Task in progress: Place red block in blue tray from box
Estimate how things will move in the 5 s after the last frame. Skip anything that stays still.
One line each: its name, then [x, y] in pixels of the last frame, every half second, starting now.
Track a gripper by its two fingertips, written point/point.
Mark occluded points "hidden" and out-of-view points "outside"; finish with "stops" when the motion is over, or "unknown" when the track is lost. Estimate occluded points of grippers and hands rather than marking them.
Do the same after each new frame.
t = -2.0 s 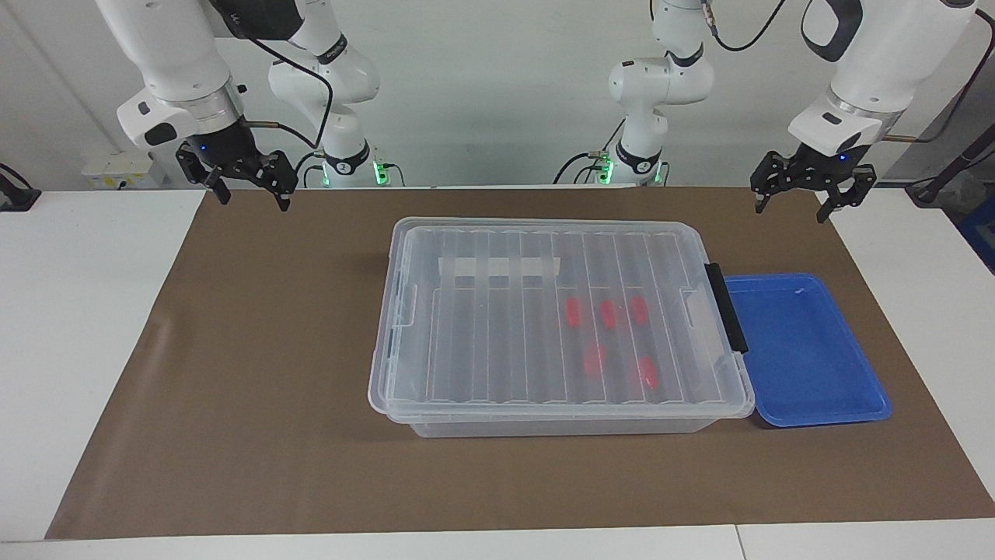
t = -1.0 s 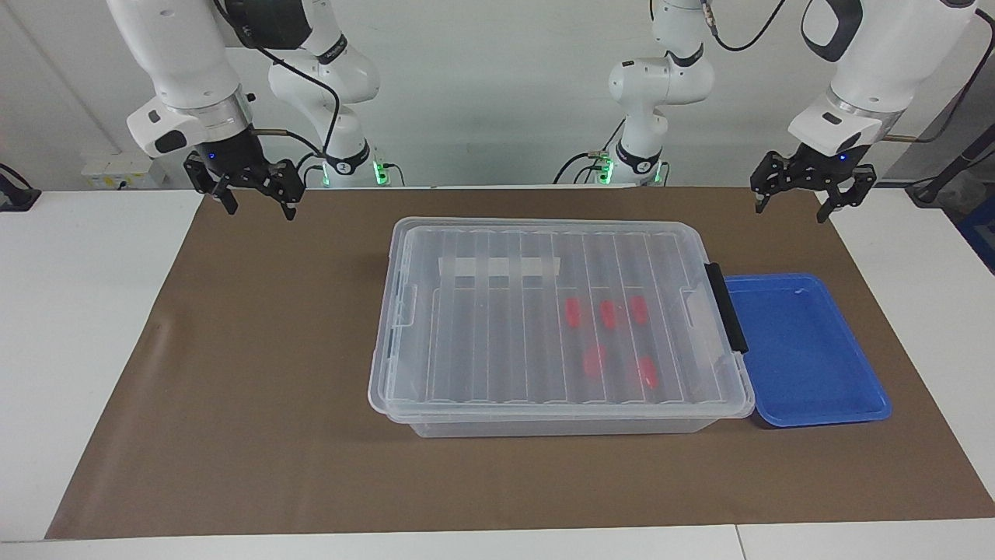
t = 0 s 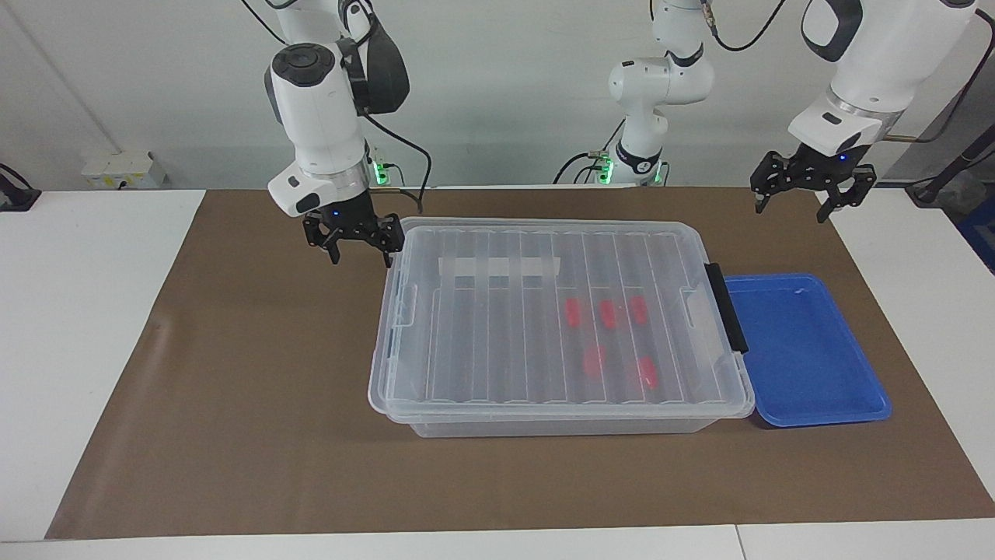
clear plastic lid: [550, 308] [550, 308] [550, 308] [546, 308] [520, 308] [484, 308] [450, 308] [425, 308] [415, 308] stops
robot's left gripper: [763, 209]/[820, 217] [763, 209]/[820, 217] [765, 209]/[822, 217] [767, 210]/[824, 215] [764, 214]/[819, 214] [699, 250]/[742, 236] [657, 302]/[696, 282] [634, 337]/[673, 317] [620, 344]/[657, 325] [616, 358]/[652, 341] [621, 359]/[662, 350]
robot's right gripper: [337, 260]/[386, 264] [349, 275]/[396, 278] [353, 290]/[400, 290] [343, 292]/[391, 291] [314, 298]/[362, 294] [285, 301]/[334, 292] [242, 300]/[291, 286] [215, 299]/[265, 281] [212, 295]/[262, 277] [215, 260]/[268, 251] [241, 227]/[295, 233]

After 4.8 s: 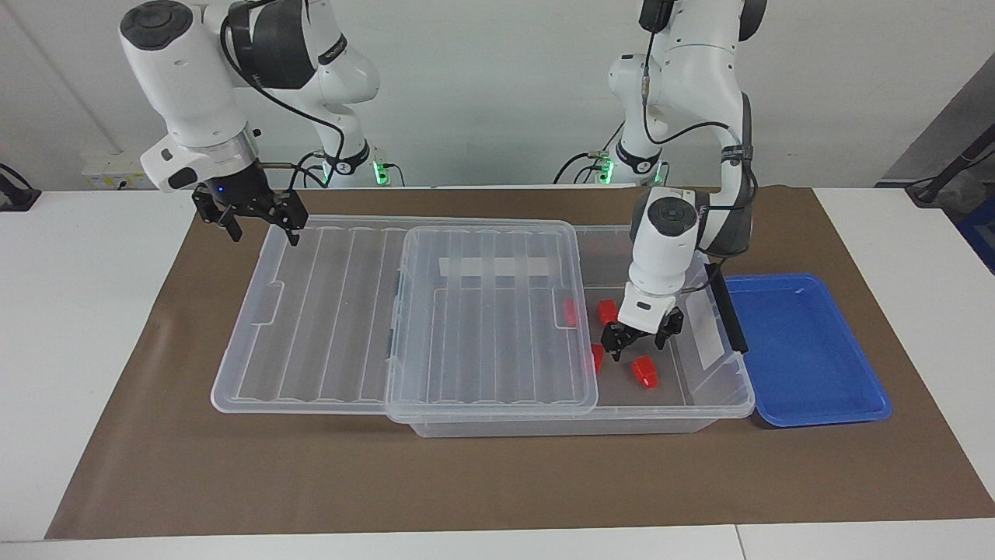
red block: [645, 372] [645, 372] [645, 372] [645, 372] [645, 372] [646, 372] [647, 373] [648, 371] [655, 359] [669, 311] [714, 270]
robot's left gripper: [618, 358]/[657, 347] [620, 366]/[661, 358] [628, 374]/[669, 366] [631, 379]/[672, 371] [630, 381]/[671, 373] [631, 382]/[666, 375] [640, 383]/[655, 380] [641, 382]/[656, 379] [648, 368]/[664, 364] [661, 317]/[677, 312] [710, 272]/[727, 266]
robot's right gripper: [239, 238]/[293, 242] [227, 204]/[283, 211] stops

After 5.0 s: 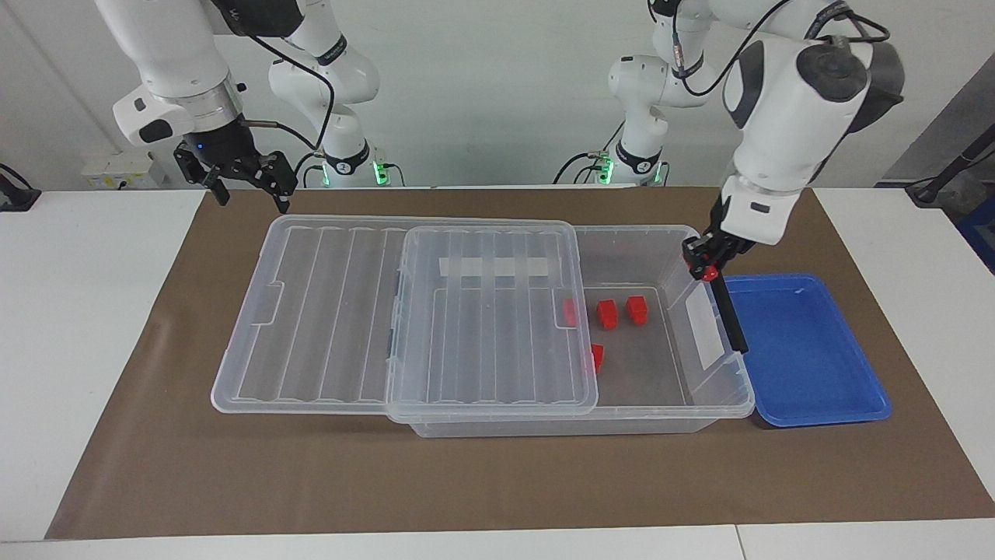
clear plastic lid: [415, 308] [415, 308] [415, 308] [415, 308] [415, 308] [415, 308] [422, 308] [449, 308] [489, 308] [524, 308] [543, 308]
red block: [707, 269] [798, 280] [865, 296] [831, 324] [799, 349] [791, 355] stops
robot's left gripper: [701, 274]/[717, 268] [839, 259]/[859, 257] [862, 302]/[882, 301] [826, 332]/[844, 330] [797, 355]/[812, 352] [787, 361]/[802, 358] [785, 366]/[799, 363] [773, 363]/[812, 355] [804, 317]/[850, 311] [770, 302]/[818, 300] [751, 251]/[803, 253]
robot's right gripper: [227, 201]/[283, 209] [227, 201]/[283, 209] [228, 202]/[282, 210] [220, 243]/[240, 247] [204, 297]/[205, 297] [217, 320]/[218, 320] [237, 321]/[238, 321] [268, 321]/[269, 321] [317, 313]/[317, 313] [353, 307]/[354, 307] [368, 303]/[369, 303]

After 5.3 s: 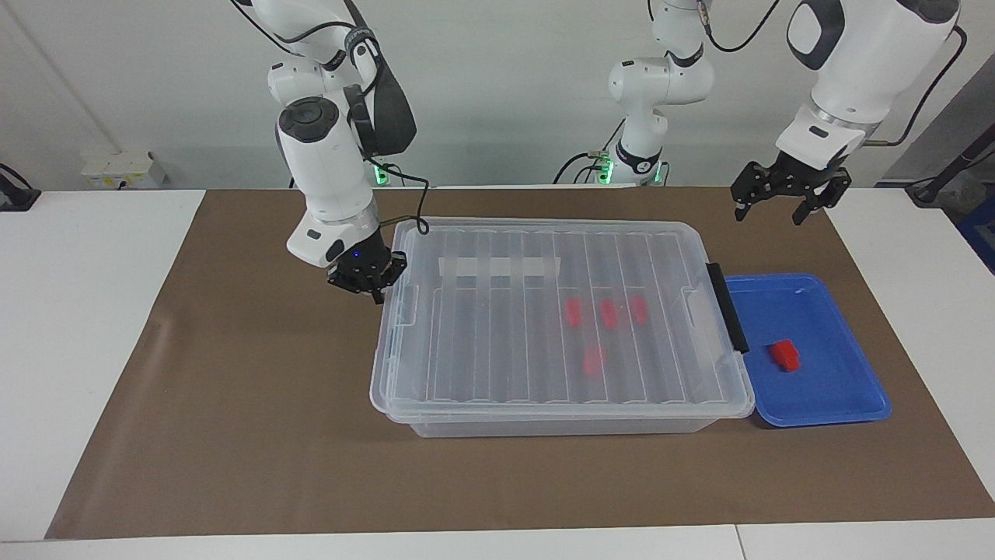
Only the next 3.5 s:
robot's left gripper: [743, 216]/[796, 219] [710, 189]/[764, 196] [715, 183]/[768, 189] [731, 196]/[784, 200] [727, 196]/[781, 201] [738, 200]/[792, 204] [753, 207]/[807, 209] [752, 207]/[806, 210]
robot's right gripper: [379, 300]/[379, 300] [381, 299]/[381, 299] [347, 288]/[348, 288] [306, 260]/[309, 260] [234, 219]/[279, 221] [212, 206]/[269, 209] stops

